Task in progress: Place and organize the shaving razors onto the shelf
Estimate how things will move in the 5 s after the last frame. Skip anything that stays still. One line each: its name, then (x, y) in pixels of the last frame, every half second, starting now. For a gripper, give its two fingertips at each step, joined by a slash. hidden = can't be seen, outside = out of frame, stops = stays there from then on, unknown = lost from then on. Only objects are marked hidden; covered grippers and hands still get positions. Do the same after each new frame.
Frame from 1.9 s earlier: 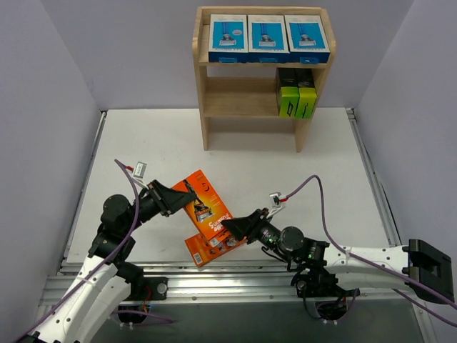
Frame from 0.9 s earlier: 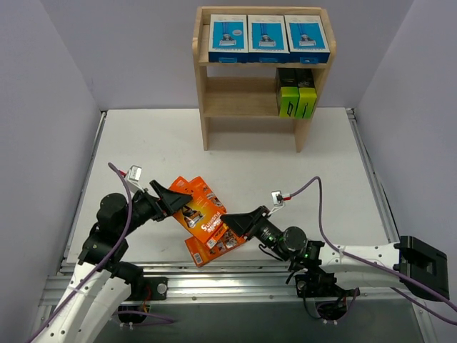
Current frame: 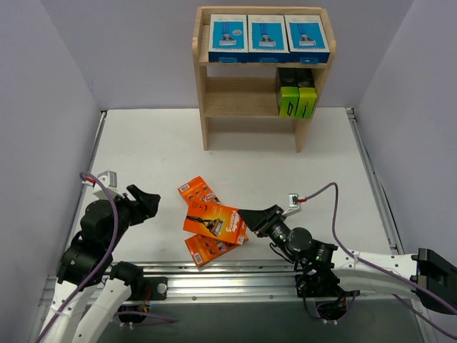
orange razor box: (215, 222) (228, 196) (231, 153) (232, 121) (233, 107) (230, 99) (225, 98) (221, 95) (219, 92) stops
robot's left gripper: (141, 201)/(159, 195) (136, 192)/(160, 188) (136, 185)/(162, 185) (143, 184)/(168, 186) stops
robot's right gripper: (239, 210)/(242, 211) (252, 190)/(255, 193) (263, 140)/(266, 144) (253, 121)/(257, 125) (255, 107)/(259, 111) (248, 99)/(251, 104) (240, 102)/(243, 106) (230, 105)/(234, 109) (228, 101)/(231, 105) (226, 100)/(229, 104) (220, 102)/(229, 111)

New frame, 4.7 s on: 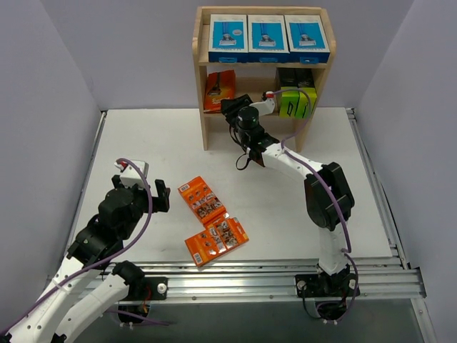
robot's right gripper: (222, 102)/(228, 108) (220, 101)/(230, 111) (222, 105)/(234, 115) (230, 98)/(241, 107) (230, 97)/(241, 104) (228, 103)/(240, 108) (227, 102)/(238, 107) (225, 104)/(236, 108) (222, 102)/(234, 107) stops

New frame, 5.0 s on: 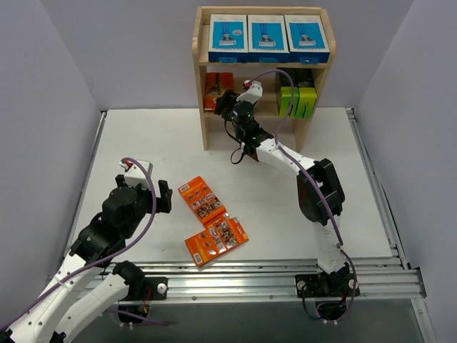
robot's right gripper: (217, 100)/(232, 104) (216, 99)/(233, 103) (214, 100)/(233, 104) (216, 103)/(235, 107) (222, 111)/(242, 114) (214, 156)/(235, 154) (213, 209)/(230, 205) (227, 223)/(242, 222) (221, 250)/(237, 250) (214, 252)/(229, 255) (202, 254)/(216, 257)

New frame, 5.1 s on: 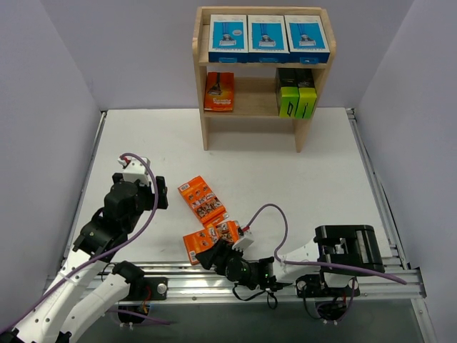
robot's right gripper: (197, 255)/(212, 259) (195, 260)/(210, 263) (191, 257)/(204, 264) (190, 256)/(204, 265) (192, 256)/(206, 265) (195, 255)/(208, 263) (194, 256)/(202, 261) (194, 258)/(199, 262) (203, 260)/(205, 261) stops

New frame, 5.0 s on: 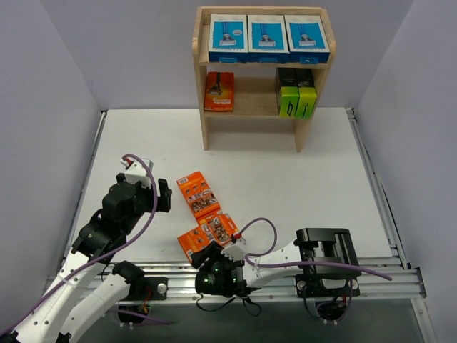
orange razor box: (208, 238) (208, 238) (207, 237) (208, 235) (208, 233) (206, 230) (204, 227) (209, 222) (215, 215) (218, 202) (220, 195)
orange razor box: (199, 197) (199, 196) (199, 196) (198, 196) (198, 195) (194, 192) (191, 191) stops
robot's left gripper: (145, 186)/(170, 190) (145, 186)/(171, 190) (146, 186)/(171, 190) (146, 186)/(171, 191) (146, 186)/(171, 191) (146, 186)/(171, 190) (146, 186)/(171, 191) (148, 186)/(173, 192) (153, 187)/(177, 194) (170, 187)/(191, 194) (183, 200)/(199, 205)
robot's right gripper: (194, 254)/(205, 261) (190, 254)/(201, 262) (190, 256)/(196, 261) (192, 255)/(198, 260) (196, 255)/(201, 259) (199, 251)/(204, 254) (203, 245)/(207, 249) (212, 241)/(216, 244) (221, 236)/(225, 238) (228, 225)/(232, 226) (232, 220)/(237, 220)

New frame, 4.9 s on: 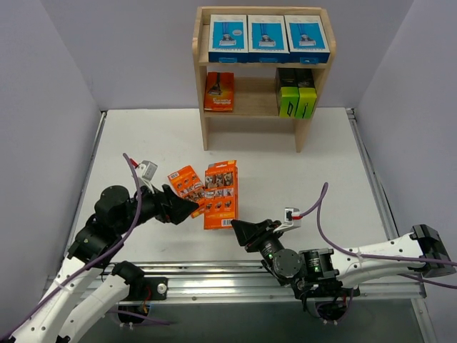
orange razor box: (221, 195) (216, 196) (207, 199) (208, 196) (208, 194) (171, 174) (169, 169) (177, 166) (186, 162) (196, 166) (204, 169)
robot's left gripper: (182, 198)/(198, 204) (188, 209)/(202, 211) (195, 201)/(203, 201) (195, 198)/(197, 199) (193, 194)/(195, 195) (156, 177)/(161, 179) (156, 171)/(161, 174) (176, 168)/(181, 171) (187, 170)/(191, 173) (193, 172)/(196, 175) (203, 177)/(205, 180)
robot's right gripper: (233, 220)/(237, 221) (231, 222)/(235, 222) (223, 228)/(227, 227) (228, 223)/(230, 223) (228, 220)/(230, 220) (247, 208)/(252, 212) (240, 185)/(249, 191) (253, 142)/(261, 153) (245, 139)/(250, 149) (242, 151)/(249, 159) (239, 152)/(246, 159)

